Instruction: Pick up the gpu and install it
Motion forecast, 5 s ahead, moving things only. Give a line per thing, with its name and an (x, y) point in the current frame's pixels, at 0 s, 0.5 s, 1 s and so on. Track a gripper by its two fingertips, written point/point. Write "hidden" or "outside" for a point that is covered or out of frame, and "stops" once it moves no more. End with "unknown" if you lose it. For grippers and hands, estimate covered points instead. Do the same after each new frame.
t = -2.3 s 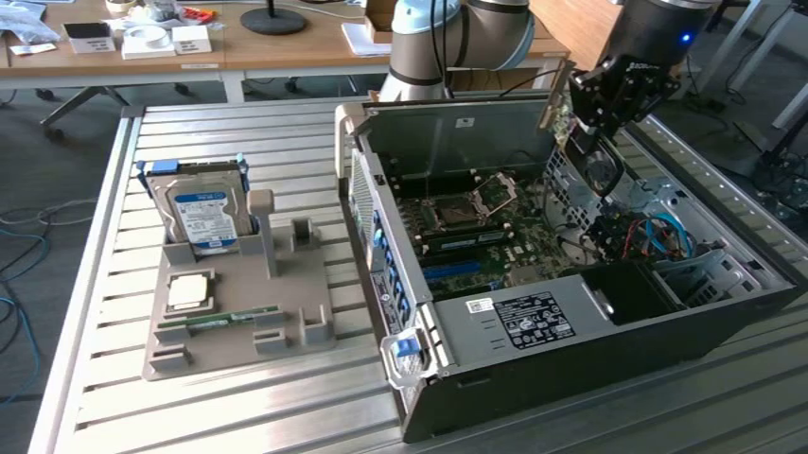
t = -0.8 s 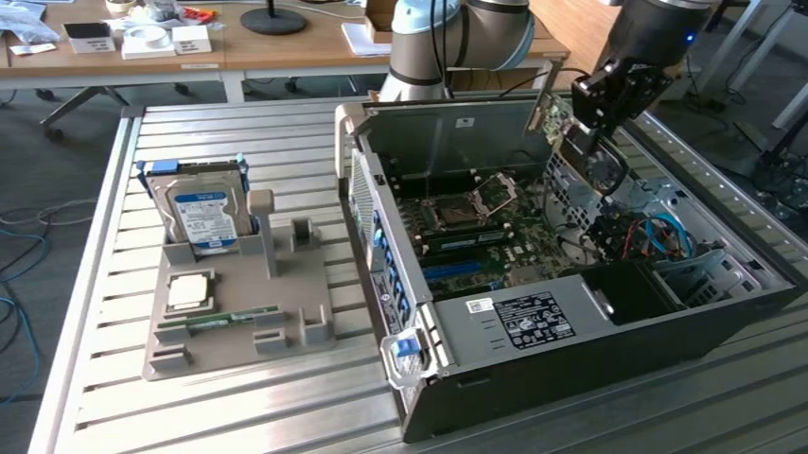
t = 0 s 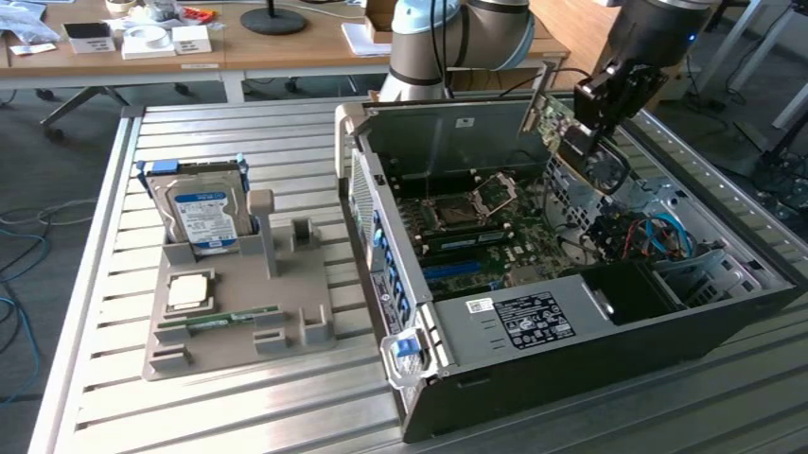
graphics card: (581, 141) (579, 141) (578, 142) (576, 143) (574, 144) (573, 145) (571, 146) (570, 147) stops

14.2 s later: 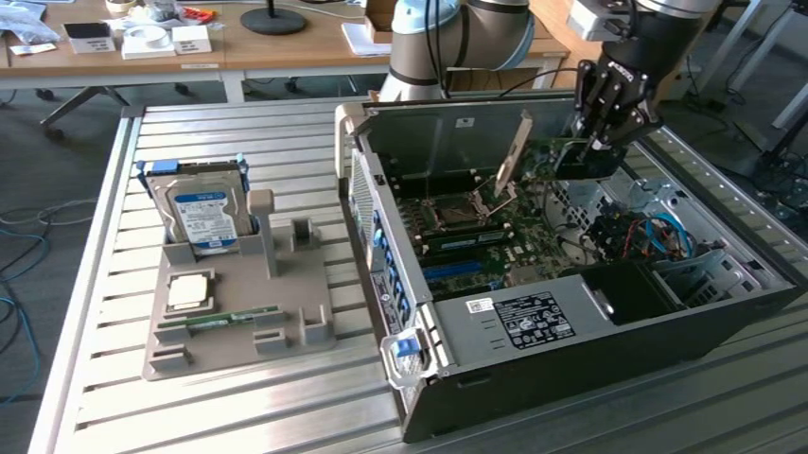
graphics card: (564, 158) (563, 159) (562, 160) (561, 161) (559, 163) (556, 165) (553, 166) (551, 167) (547, 169) stops
gripper: (577, 152)/(584, 161) (576, 154)/(582, 163) (575, 155)/(582, 163) (574, 155)/(580, 164) (573, 157)/(579, 165) (571, 158)/(577, 167) (568, 160)/(575, 168) (565, 161)/(572, 169) (561, 162)/(567, 171) stops

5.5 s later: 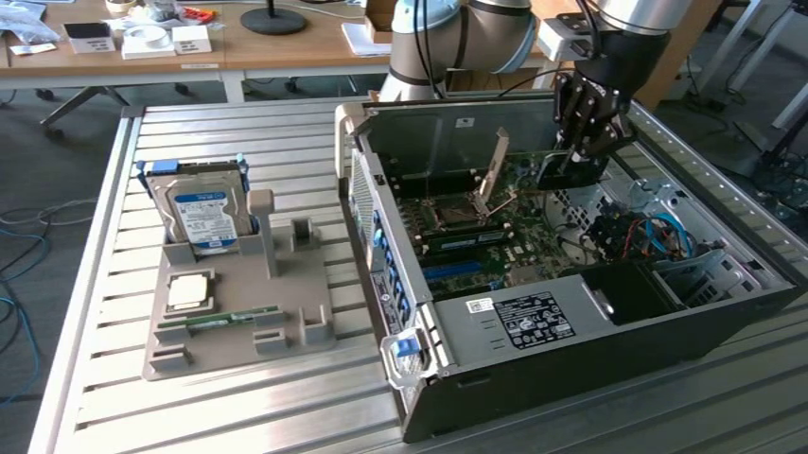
graphics card: (544, 170) (544, 170) (542, 171) (538, 172) (531, 172) (528, 173) (528, 173) (527, 173) (524, 173) stops
gripper: (559, 163)/(566, 172) (559, 163)/(566, 172) (557, 163)/(563, 172) (551, 164)/(557, 173) (544, 165)/(550, 174) (542, 165)/(548, 174) (542, 165)/(548, 174) (542, 165)/(548, 174) (538, 166)/(544, 175) stops

